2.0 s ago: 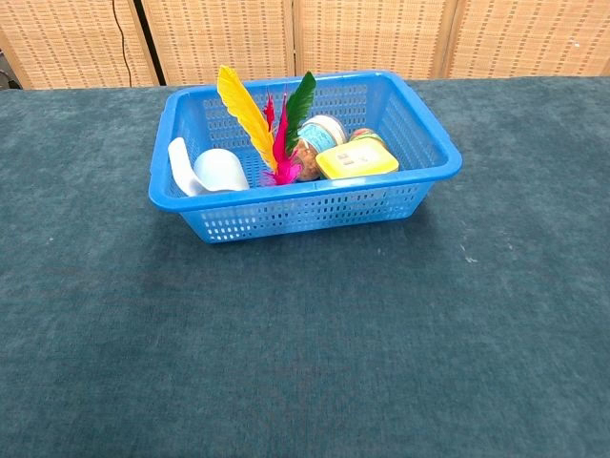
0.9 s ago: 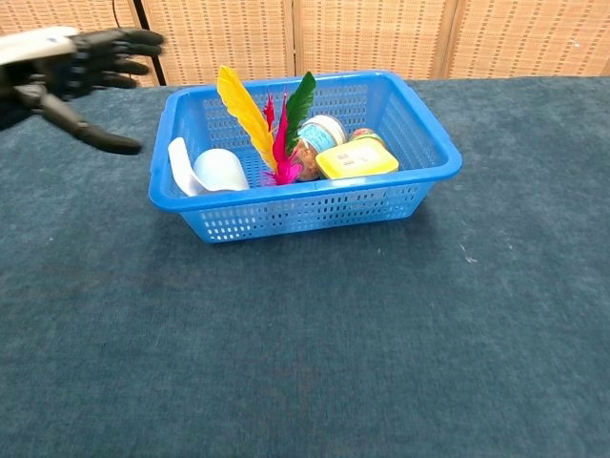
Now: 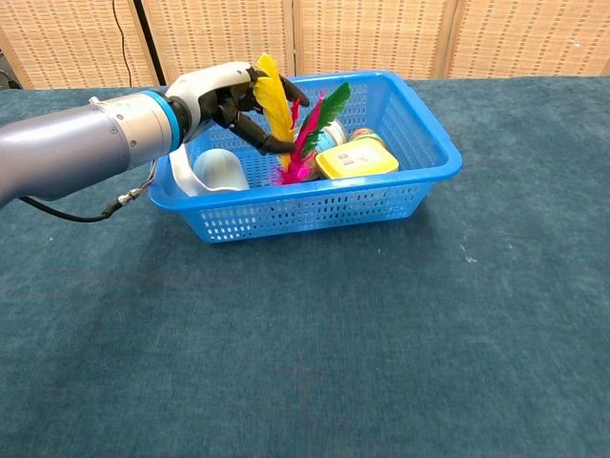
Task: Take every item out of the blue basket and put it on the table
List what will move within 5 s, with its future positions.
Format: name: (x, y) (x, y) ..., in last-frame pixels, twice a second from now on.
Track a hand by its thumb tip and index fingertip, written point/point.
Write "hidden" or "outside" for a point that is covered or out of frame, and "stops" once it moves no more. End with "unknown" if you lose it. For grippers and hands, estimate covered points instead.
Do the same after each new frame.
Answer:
colorful feather shuttlecock: (295, 129) (273, 76) (160, 7) (58, 19) (87, 63) (92, 72) stops
green tub with yellow lid: (356, 171) (356, 171) (356, 171) (356, 171) (356, 171) (356, 171) (356, 171) (356, 171) (356, 171) (354, 170) (344, 165)
left robot hand: (293, 147)/(307, 103) (274, 81)/(288, 65) outside outside (96, 76)/(81, 0) (182, 136)/(221, 40) (304, 171)/(331, 79) (356, 177)/(370, 90) (365, 179)/(378, 94) (371, 175)/(376, 130) (370, 157)/(371, 128)

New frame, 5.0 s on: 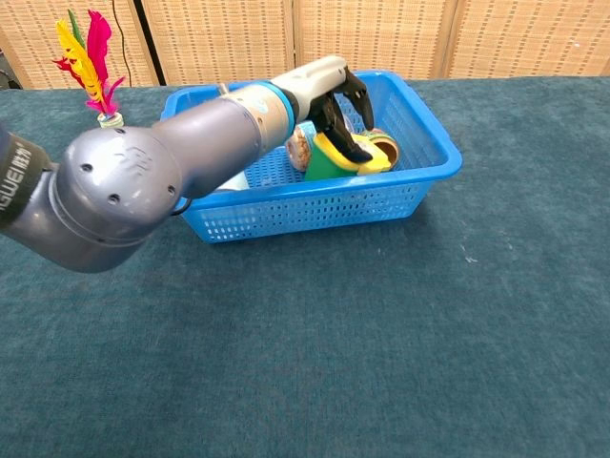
green tub with yellow lid: (344, 165) (304, 101) (181, 17) (101, 126) (38, 158) (31, 156) stops
pale blue mug with white handle: (217, 183) (217, 183) (217, 183) (217, 183) (217, 183) (217, 183) (217, 183) (220, 183) (225, 181) (225, 181) (231, 177)
left robot hand: (370, 157)/(371, 128) (330, 79)/(330, 47) outside (51, 53)/(58, 40) (80, 89)/(77, 39) (112, 108)/(122, 27) (140, 164)/(191, 69) (153, 180)/(212, 91) (165, 170)/(228, 80) (189, 176)/(253, 90) (198, 177)/(256, 99)

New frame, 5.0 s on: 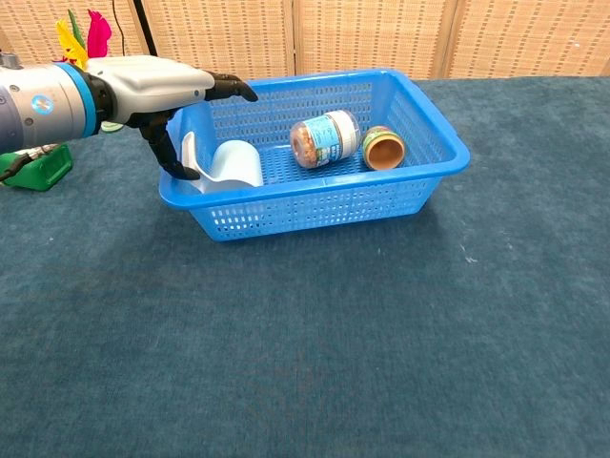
blue plastic basket: (313, 155) (303, 156) (281, 158) (274, 158) stops
pale blue mug with white handle: (231, 177) (224, 167) (202, 142) (169, 90) (95, 68) (68, 161) (46, 210) (39, 218) stops
clear jar with blue label: (325, 139) (317, 140) (300, 142) (291, 141) stops
small green and brown ceramic pot: (383, 149) (376, 149) (359, 151) (349, 152) stops
left robot hand: (198, 177)/(256, 99) (204, 178)/(240, 121) (199, 164)/(187, 143) (172, 112)/(168, 94) (95, 87)/(88, 58) (44, 176)/(78, 100) (29, 160)/(73, 48) (108, 126)/(150, 9) (221, 144)/(258, 48) (276, 173)/(306, 90) (290, 177)/(314, 106)

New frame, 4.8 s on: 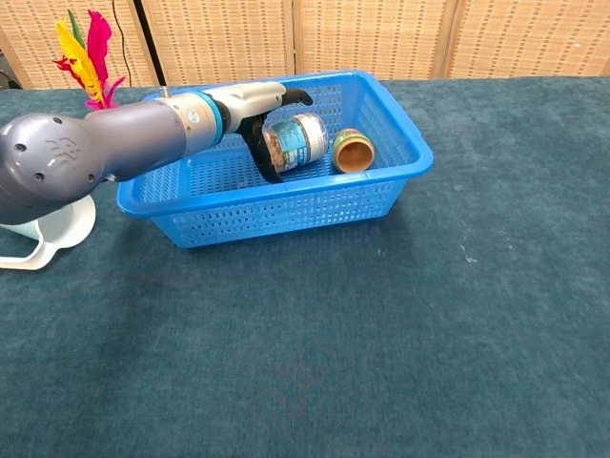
clear jar with blue label: (293, 142) (296, 144) (296, 122) (230, 68) (92, 80) (75, 150) (83, 168) stops
left robot hand: (282, 182)/(311, 103) (301, 170)/(319, 109) (306, 149)/(321, 88) (236, 103)/(255, 26) (99, 112)/(114, 37) (52, 148)/(62, 59) outside outside outside outside outside
right robot hand: outside outside outside outside outside outside outside (535, 37)/(510, 0) (429, 77)/(398, 23) (345, 126)/(310, 64) (348, 157)/(310, 104)

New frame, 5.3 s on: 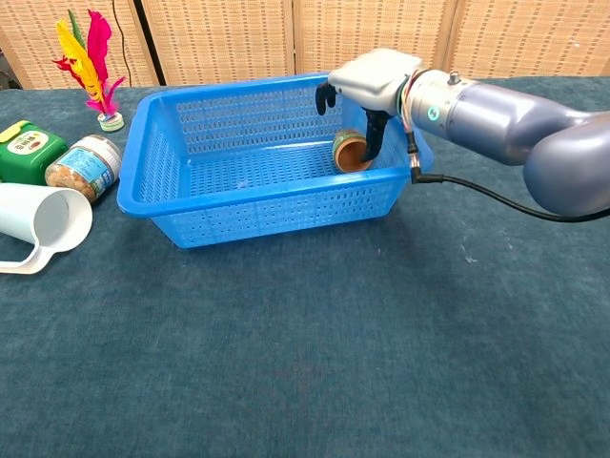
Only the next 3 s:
blue plastic basket: (274, 158) (277, 157) (287, 156) stops
small green and brown ceramic pot: (354, 151) (356, 153) (363, 151) (348, 88) (454, 23) (576, 103) (567, 192)
right robot hand: (363, 160)/(322, 114) (369, 166)/(335, 128) (361, 144)/(350, 130) (352, 81)/(339, 64) (462, 15)/(445, 10) (583, 88)/(565, 54) (552, 155)/(512, 61)

